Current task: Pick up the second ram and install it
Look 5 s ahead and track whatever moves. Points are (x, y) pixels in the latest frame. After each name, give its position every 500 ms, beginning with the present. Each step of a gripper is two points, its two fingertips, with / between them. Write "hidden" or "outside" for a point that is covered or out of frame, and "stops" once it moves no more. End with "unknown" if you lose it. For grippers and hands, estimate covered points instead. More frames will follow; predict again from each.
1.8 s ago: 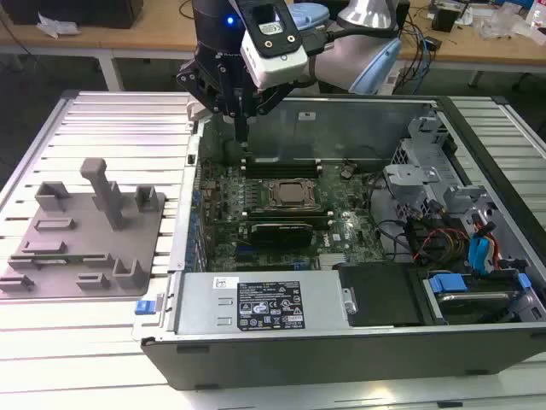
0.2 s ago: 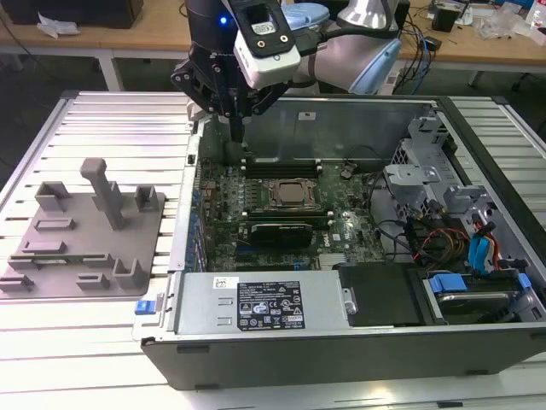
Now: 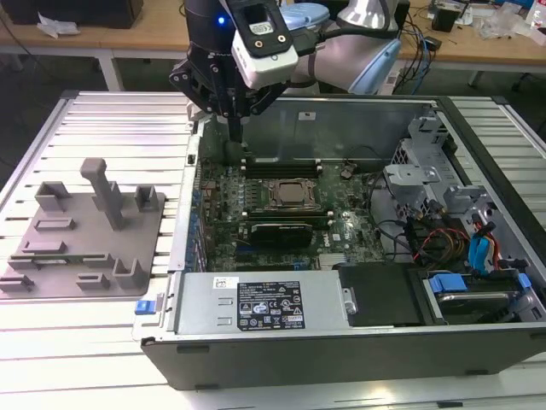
gripper: (231, 153)/(231, 153) (224, 152)/(224, 152) (220, 152)/(220, 152) (216, 152)/(216, 152) (210, 152)/(210, 152) (204, 152)/(204, 152) (198, 152)/(198, 152) (190, 152)/(190, 152) (181, 152)/(181, 152) (171, 152)/(171, 152) (165, 152)/(165, 152)

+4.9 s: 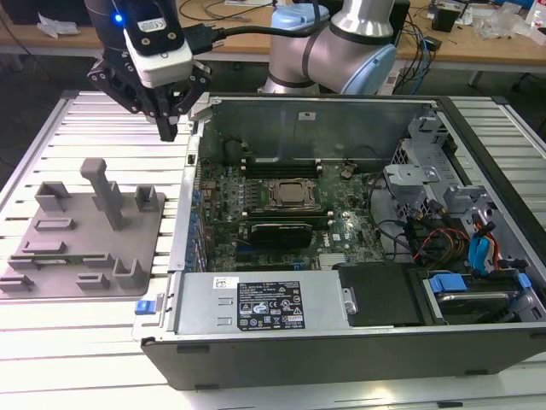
gripper: (166, 152)/(166, 152) (157, 152)/(157, 152) (151, 152)/(151, 152) (142, 152)/(142, 152) (129, 152)/(129, 152) (113, 152)/(113, 152) (96, 152)/(96, 152) (84, 152)/(84, 152) (72, 153)/(72, 153) (63, 154)/(63, 154) (54, 156)/(54, 156)

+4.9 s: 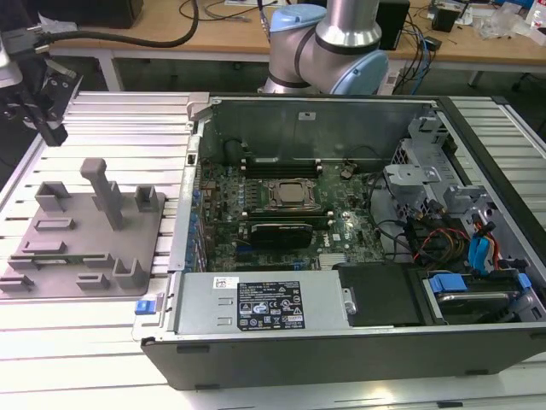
gripper: (57, 156)/(57, 156) (43, 158)/(43, 158) (34, 165)/(34, 165) (31, 174)/(31, 174) (31, 189)/(31, 189) (33, 196)/(33, 196) (33, 200)/(33, 200) (33, 202)/(33, 202) stops

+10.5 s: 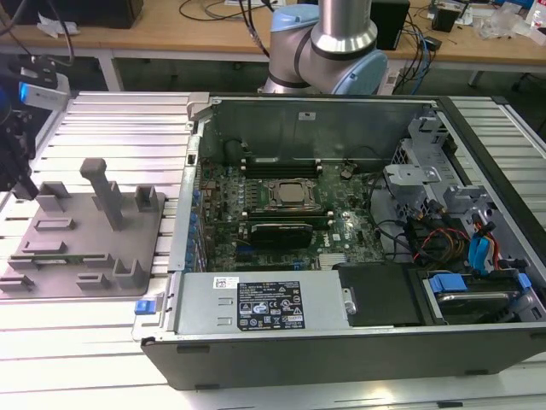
gripper: (23, 208)/(23, 208) (26, 217)/(26, 217) (28, 224)/(28, 224) (30, 229)/(30, 229) (33, 234)/(33, 234) (34, 242)/(34, 242) (31, 252)/(31, 252) (31, 262)/(31, 262) (35, 262)/(35, 262) (40, 262)/(40, 262) (41, 262)/(40, 263)

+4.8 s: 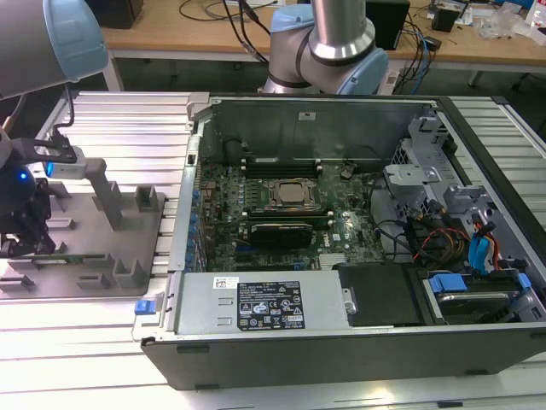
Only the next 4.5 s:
gripper: (40, 262)/(40, 262) (42, 258)/(38, 269) (44, 262)/(40, 273) (46, 263)/(43, 273) (46, 262)/(43, 273) (45, 265)/(44, 270) stops

